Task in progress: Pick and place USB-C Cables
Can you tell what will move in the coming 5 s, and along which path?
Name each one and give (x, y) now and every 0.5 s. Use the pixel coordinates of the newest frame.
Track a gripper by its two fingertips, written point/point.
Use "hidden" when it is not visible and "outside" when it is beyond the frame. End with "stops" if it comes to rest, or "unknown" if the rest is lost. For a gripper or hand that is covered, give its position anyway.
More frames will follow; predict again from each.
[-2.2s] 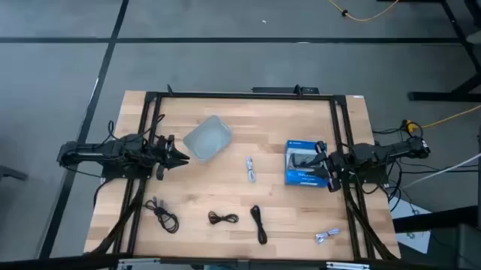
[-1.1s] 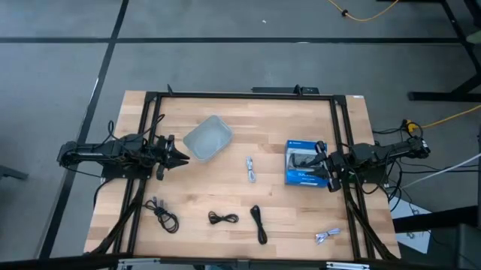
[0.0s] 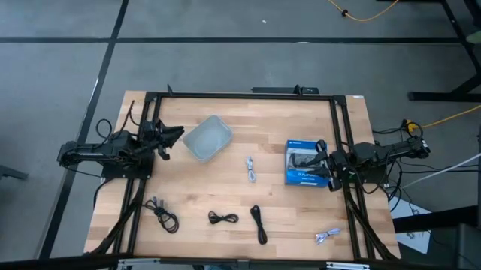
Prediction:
robot's left gripper: (183, 127)/(184, 130) (174, 136)/(172, 140) (193, 156)/(191, 161) (202, 185)/(199, 189) (200, 202)/(199, 206) (196, 211)/(195, 216) (191, 199)/(191, 203) (224, 204)/(225, 209) (240, 207)/(240, 212) (243, 214)/(243, 221) (238, 223)/(237, 229)

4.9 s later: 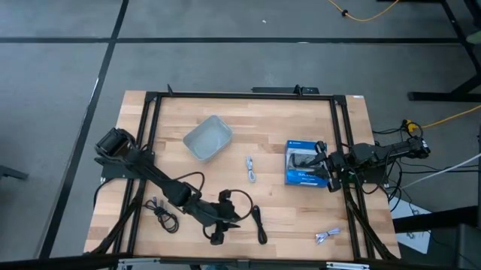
small black bundled cable: (223, 218) (223, 218) (222, 217) (227, 203) (234, 172) hidden hidden hidden hidden hidden hidden
robot's left gripper: (241, 221)/(240, 228) (222, 215)/(222, 221) (219, 217)/(219, 223) (225, 209)/(225, 209) (227, 160)/(227, 160) (206, 136)/(206, 136) (208, 131)/(211, 134) (212, 138)/(215, 142) stops
robot's right gripper: (305, 173)/(303, 167) (305, 173)/(303, 167) (305, 173)/(303, 167) (305, 173)/(303, 167) (305, 173)/(303, 167) (305, 174)/(303, 167) (305, 174)/(303, 167) (332, 180)/(326, 175) (351, 207)/(343, 204) (340, 222)/(334, 217) (341, 224)/(338, 218)

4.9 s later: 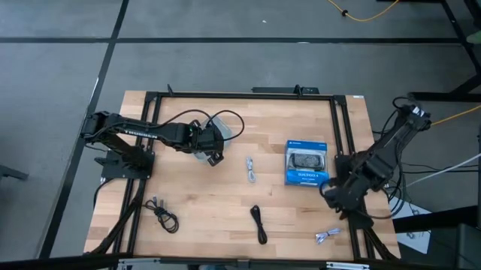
white bundled cable: (328, 235) (328, 235) (328, 235) hidden hidden hidden (277, 182) (269, 156) (253, 123) (234, 115) (222, 122)
robot's left gripper: (213, 139)/(215, 143) (213, 138)/(215, 141) (213, 137)/(216, 141) (213, 136)/(216, 140) (214, 136)/(216, 140) (213, 132)/(215, 136) (213, 133)/(216, 138) (200, 134)/(202, 138) (180, 132)/(183, 136) (169, 130)/(173, 133) (176, 132)/(180, 134)
robot's right gripper: (341, 220)/(338, 214) (333, 236)/(329, 230) (328, 234)/(326, 228) (333, 236)/(332, 229) (334, 231)/(334, 230) (337, 225)/(337, 223) (289, 188)/(289, 187) (274, 147)/(275, 146) (257, 124)/(257, 123) (226, 116)/(226, 115) (223, 122)/(223, 121)

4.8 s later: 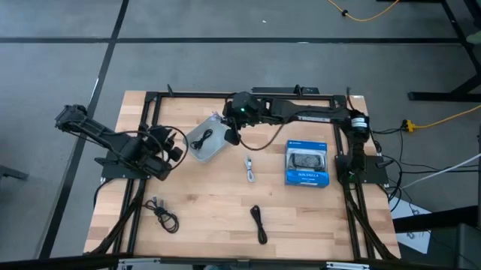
white bundled cable: (222, 119) (222, 127) (214, 132) (213, 144) stops
robot's left gripper: (173, 130)/(177, 132) (178, 134)/(181, 136) (179, 134)/(183, 137) (179, 134)/(183, 137) (179, 134)/(183, 137) (179, 135)/(183, 138) (179, 135)/(183, 138) (179, 135)/(183, 138) (192, 146)/(195, 149) (198, 196)/(197, 201) (183, 215)/(183, 219)
robot's right gripper: (222, 123)/(222, 122) (223, 130)/(223, 130) (213, 134)/(213, 133) (212, 134)/(213, 129) (256, 160)/(256, 154) (275, 175)/(274, 168) (296, 168)/(297, 161) (293, 174)/(293, 168) (290, 182)/(291, 177) stops

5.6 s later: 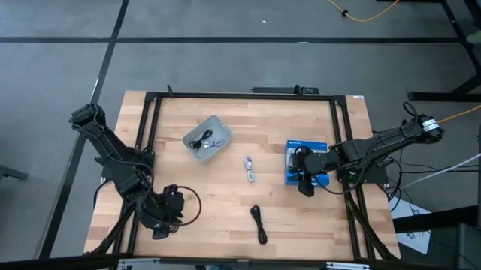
large black coiled cable: (162, 215) (162, 215) hidden (162, 215) (162, 215) (160, 215) (157, 214) (157, 212) (160, 213) (168, 215) (189, 186)
robot's left gripper: (183, 218)/(182, 223) (186, 216)/(185, 222) (192, 210)/(192, 216) (176, 223)/(175, 229) (174, 220)/(173, 225) (166, 218)/(167, 223) (160, 215)/(161, 220) (158, 213)/(159, 219) (160, 216)/(162, 220) (175, 222)/(175, 222) (190, 200)/(190, 200)

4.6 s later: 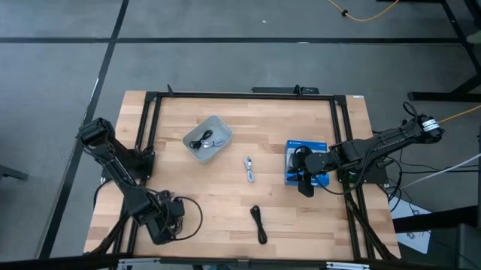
large black coiled cable: (170, 215) (193, 178) (198, 125) (204, 132) (209, 140) stops
robot's left gripper: (176, 220)/(176, 220) (195, 188)/(195, 188) (201, 139)/(201, 139) (209, 136)/(208, 138) (207, 136)/(207, 139) (199, 176)/(199, 178) (199, 188)/(199, 191) (212, 184)/(212, 187) (228, 194)/(228, 196) (225, 199)/(225, 201) (225, 203)/(225, 205)
robot's right gripper: (288, 179)/(288, 174) (287, 180)/(288, 174) (287, 180)/(288, 174) (288, 180)/(288, 174) (288, 180)/(289, 174) (288, 180)/(289, 174) (288, 178)/(288, 172) (282, 177)/(282, 171) (275, 161)/(277, 155) (271, 170)/(272, 164) (270, 170)/(270, 164)

